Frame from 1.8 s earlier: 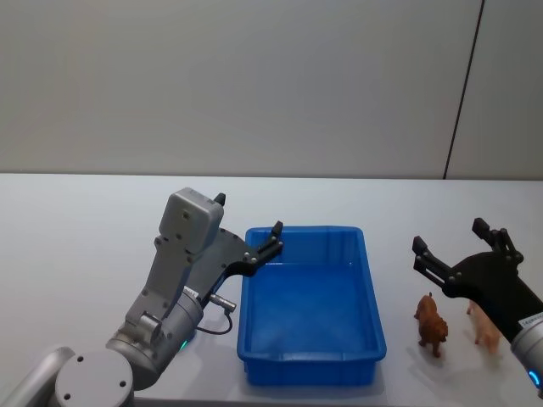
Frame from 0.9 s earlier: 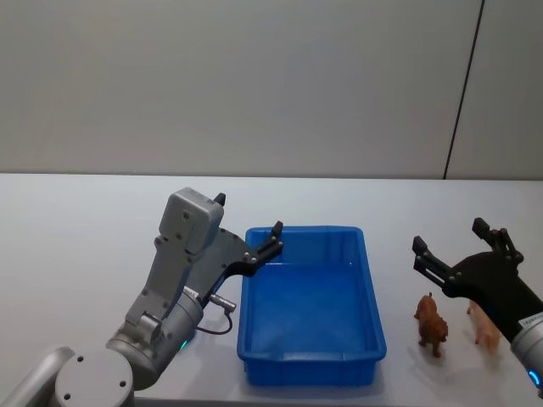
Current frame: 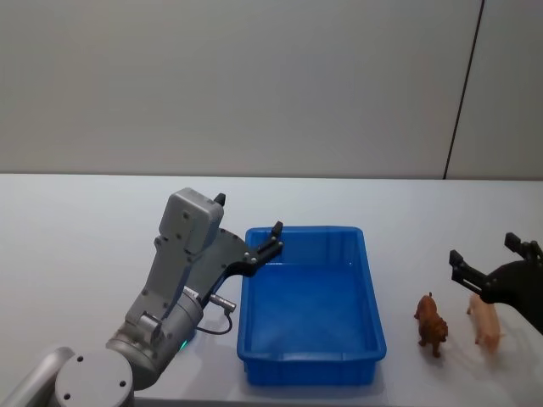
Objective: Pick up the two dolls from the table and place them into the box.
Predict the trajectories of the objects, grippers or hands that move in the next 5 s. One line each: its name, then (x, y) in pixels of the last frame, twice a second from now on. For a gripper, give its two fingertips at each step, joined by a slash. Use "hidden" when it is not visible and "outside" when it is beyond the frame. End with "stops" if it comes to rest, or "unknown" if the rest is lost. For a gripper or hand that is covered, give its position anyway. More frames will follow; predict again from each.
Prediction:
pink toy pig: (484, 320) (484, 320) (484, 320) (484, 320) (484, 320) (483, 316) (484, 293) (441, 263) (397, 232) (343, 293) (303, 320)
robot's right gripper: (451, 259)/(503, 241) (464, 282)/(514, 262) (468, 309)/(516, 288) (460, 331)/(508, 310) (462, 337)/(503, 321) (470, 335)/(489, 328) (471, 311)/(489, 305) (447, 259)/(465, 253) (387, 245)/(404, 236) (339, 277)/(359, 262) (324, 286)/(364, 258)

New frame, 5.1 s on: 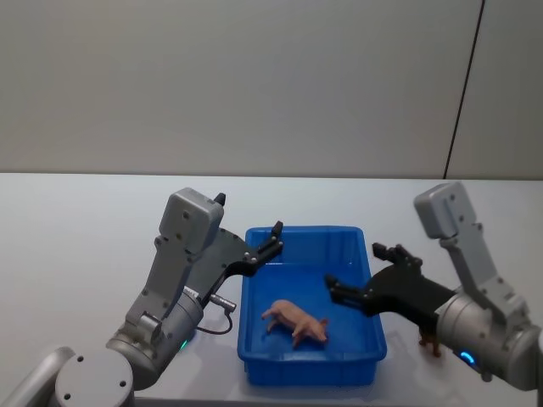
pink toy pig: (296, 322) (296, 322) (296, 322) (296, 322) (296, 322) (296, 322) (296, 322) (296, 322) (296, 322) (284, 315) (284, 314)
brown toy lion: (431, 323) (431, 323) (431, 323) (431, 323) (431, 323) (423, 305) (410, 276) (397, 246) (369, 260) (322, 343) (322, 342)
robot's right gripper: (328, 282)/(372, 253) (370, 273)/(416, 247) (407, 297)/(452, 272) (414, 331)/(457, 303) (410, 343)/(453, 317) (415, 336)/(442, 321) (418, 312)/(438, 302) (395, 256)/(416, 246) (357, 256)/(377, 246) (332, 279)/(369, 258) (358, 266)/(403, 241)

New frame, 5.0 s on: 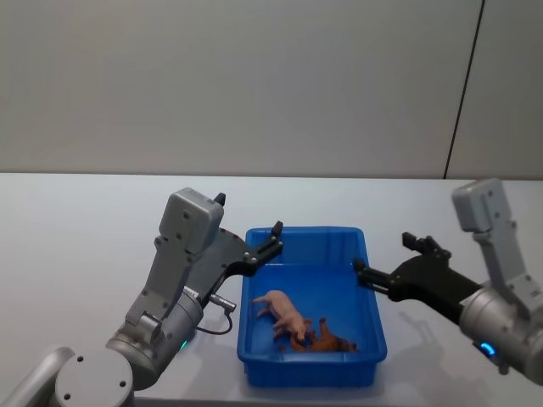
round blue toy: (180, 325) (180, 325) (180, 325) (180, 325) (180, 325) (180, 325) (180, 325) (180, 325) (179, 321) (188, 274) (232, 232)
robot's left gripper: (219, 196)/(274, 223) (219, 197)/(273, 223) (203, 210)/(258, 238) (170, 250)/(223, 276) (152, 277)/(203, 300) (150, 290)/(197, 313) (158, 301)/(201, 324) (161, 309)/(195, 328) (166, 312)/(188, 324) (175, 263)/(192, 275) (226, 218)/(239, 229)
robot's right gripper: (358, 266)/(403, 241) (390, 260)/(435, 237) (401, 259)/(445, 235) (404, 259)/(449, 235) stops

